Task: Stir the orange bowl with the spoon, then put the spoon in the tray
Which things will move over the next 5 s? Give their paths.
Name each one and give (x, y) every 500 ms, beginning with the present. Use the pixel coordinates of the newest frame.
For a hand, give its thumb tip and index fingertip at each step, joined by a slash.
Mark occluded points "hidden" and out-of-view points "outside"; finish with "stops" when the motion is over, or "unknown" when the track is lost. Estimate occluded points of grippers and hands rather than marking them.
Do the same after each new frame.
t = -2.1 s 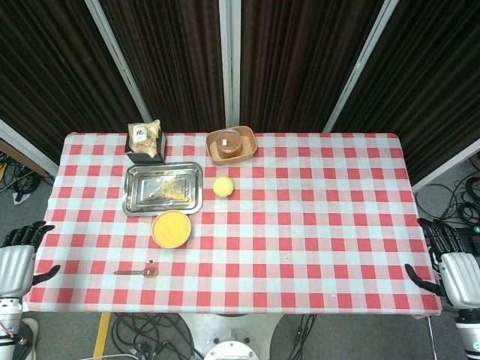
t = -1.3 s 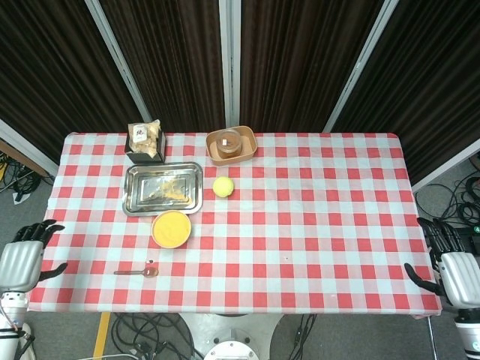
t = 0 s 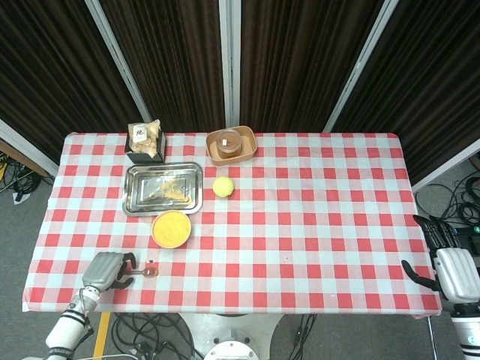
metal spoon: (138, 272) (138, 272) (138, 272) (136, 270) (129, 253) (157, 224) stops
left hand: (133, 278)/(135, 268) (134, 276)/(135, 269) (133, 274)/(133, 269) (131, 271)/(131, 266) (124, 254)/(124, 249) (150, 223)/(151, 218) (153, 227)/(156, 220) (152, 225)/(158, 211) (154, 229)/(156, 219) (150, 228)/(152, 220) (149, 227)/(151, 221)
right hand: (402, 260)/(413, 215) (403, 262)/(415, 216) (404, 263)/(415, 217) (405, 263)/(416, 217) (406, 262)/(418, 217) (409, 259)/(422, 213) (409, 259)/(422, 214) (411, 258)/(424, 212) stops

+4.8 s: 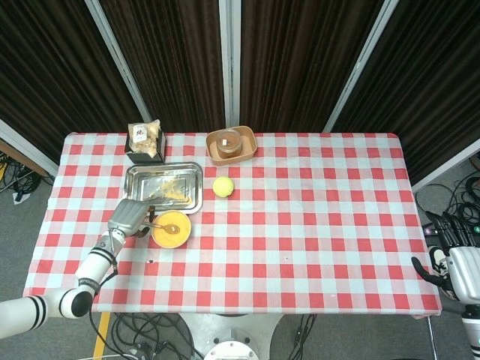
metal spoon: (160, 227) (159, 227) (157, 219) (158, 216) (160, 217) (159, 216) (164, 222) (161, 221) (156, 215) (158, 217) (161, 222)
left hand: (149, 227)/(151, 220) (149, 227)/(151, 221) (147, 218)/(149, 212) (150, 214)/(155, 207) (154, 216)/(162, 208) (154, 215)/(162, 206) (159, 221)/(167, 213) (154, 219)/(161, 211) (145, 213)/(148, 207) (150, 215)/(156, 208) (157, 222)/(165, 216)

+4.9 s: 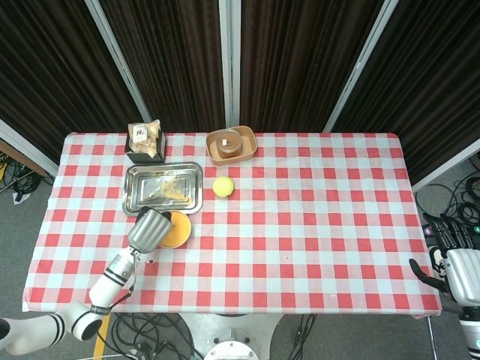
metal spoon: (162, 222) (159, 222) (156, 220) (155, 220) (157, 221) (157, 219) (158, 219) (159, 218) (159, 209) (155, 195) (153, 191)
left hand: (158, 222)/(167, 217) (152, 221)/(158, 212) (147, 219)/(152, 209) (146, 218)/(151, 209) (153, 221)/(163, 215) (154, 218)/(163, 213) (155, 218)/(165, 212) (155, 216)/(163, 210) (152, 208)/(158, 198) (144, 195)/(146, 187) (142, 192)/(143, 181)

